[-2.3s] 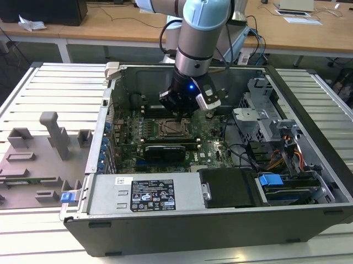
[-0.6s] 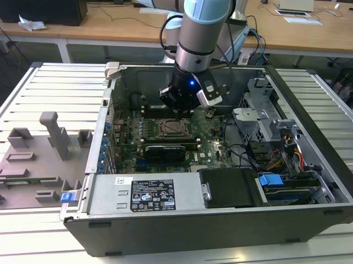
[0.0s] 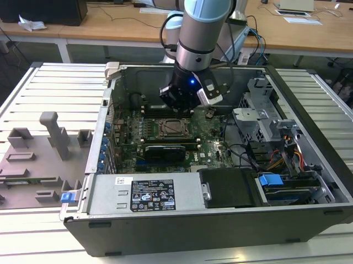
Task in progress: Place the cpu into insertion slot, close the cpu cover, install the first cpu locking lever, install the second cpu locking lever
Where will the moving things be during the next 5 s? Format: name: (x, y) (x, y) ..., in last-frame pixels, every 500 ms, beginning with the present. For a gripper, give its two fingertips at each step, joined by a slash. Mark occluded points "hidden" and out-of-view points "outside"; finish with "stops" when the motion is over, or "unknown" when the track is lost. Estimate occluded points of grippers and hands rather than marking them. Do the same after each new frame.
gripper: (179, 117)/(179, 117) (179, 116)/(179, 116) (179, 116)/(179, 116) (180, 115)/(179, 115) (180, 112)/(180, 112) (180, 110)/(180, 110) (181, 113)/(181, 113) (181, 111)/(181, 111) stops

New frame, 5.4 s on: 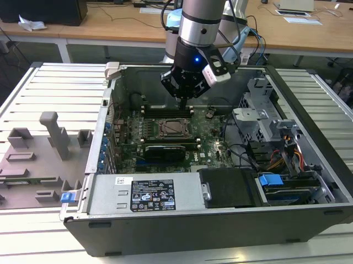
gripper: (182, 110)/(181, 110) (181, 113)/(181, 113) (181, 115)/(181, 115) (182, 116)/(181, 116) (182, 117)/(181, 117) (182, 118)/(181, 118) (182, 119)/(182, 119) (182, 121)/(182, 121) (182, 122)/(182, 122) (182, 123)/(181, 123) (181, 125)/(181, 125)

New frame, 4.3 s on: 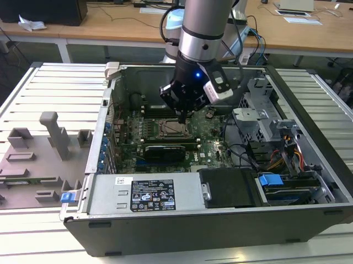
gripper: (182, 122)/(182, 122) (182, 124)/(181, 124) (180, 125)/(180, 125) (176, 125)/(176, 125) (171, 129)/(171, 129) (167, 130)/(167, 130) (165, 135)/(165, 135) (160, 137)/(160, 137) (156, 137)/(156, 137) stops

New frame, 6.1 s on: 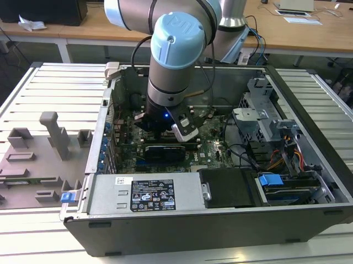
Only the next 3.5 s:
gripper: (158, 136)/(158, 136) (158, 134)/(158, 134) (163, 133)/(163, 133) (174, 133)/(174, 133) (177, 136)/(176, 136) (177, 136)/(177, 136) (177, 133)/(177, 133) (178, 128)/(177, 128)

